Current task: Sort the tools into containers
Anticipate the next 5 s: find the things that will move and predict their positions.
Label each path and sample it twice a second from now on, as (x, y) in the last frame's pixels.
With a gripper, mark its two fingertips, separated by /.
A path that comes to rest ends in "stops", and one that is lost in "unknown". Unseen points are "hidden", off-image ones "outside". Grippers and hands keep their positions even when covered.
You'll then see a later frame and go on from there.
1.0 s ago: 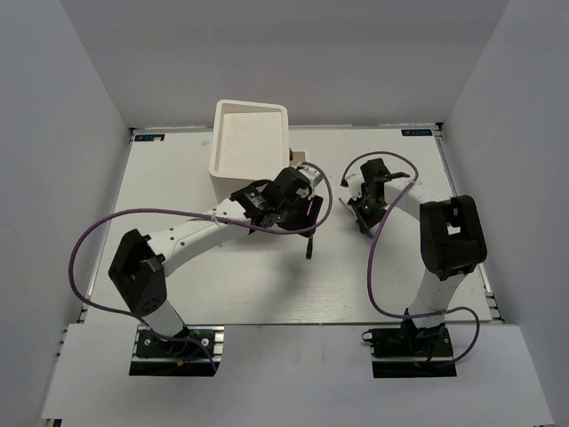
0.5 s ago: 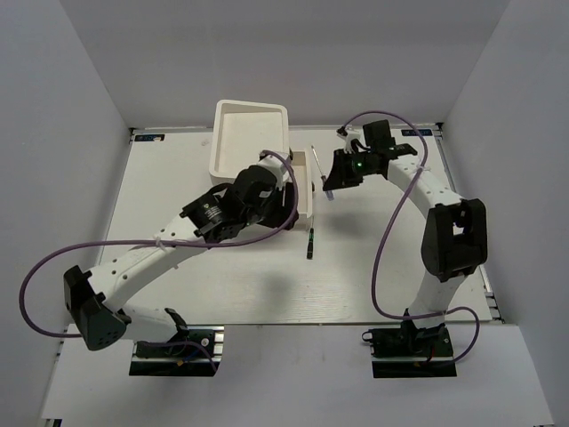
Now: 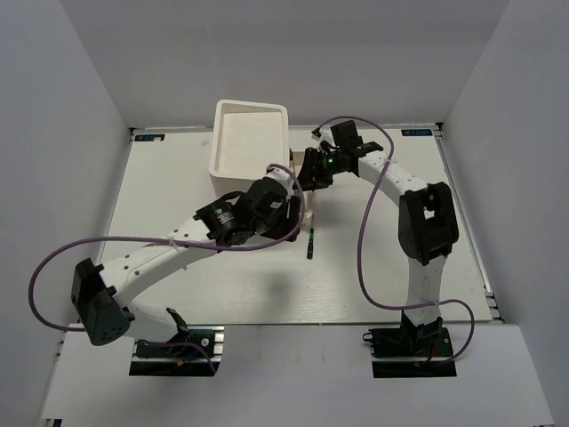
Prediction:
white drawer with brown handle: (299, 189) (299, 189) (299, 189) (299, 189) (299, 189) (299, 189) (299, 189) (299, 189) (295, 190) (288, 190) (282, 191)
robot's left gripper: (278, 224)/(299, 230) (298, 241)/(312, 246) (301, 247)/(313, 250) (306, 249)/(310, 250) (332, 210)/(337, 211) (299, 200)/(303, 201) (294, 193)/(304, 196) (299, 168)/(312, 171) (173, 123)/(175, 122) (194, 178)/(201, 174) (206, 177)/(213, 173)
robot's right gripper: (293, 187)/(299, 189) (337, 179)/(337, 179) (375, 202)/(375, 202) (380, 202)/(380, 202) (380, 200)/(380, 200) (383, 202)/(383, 202) (383, 203)/(383, 203) (363, 199)/(369, 201) (330, 183)/(330, 183) (305, 188)/(305, 188) (287, 187)/(287, 187)

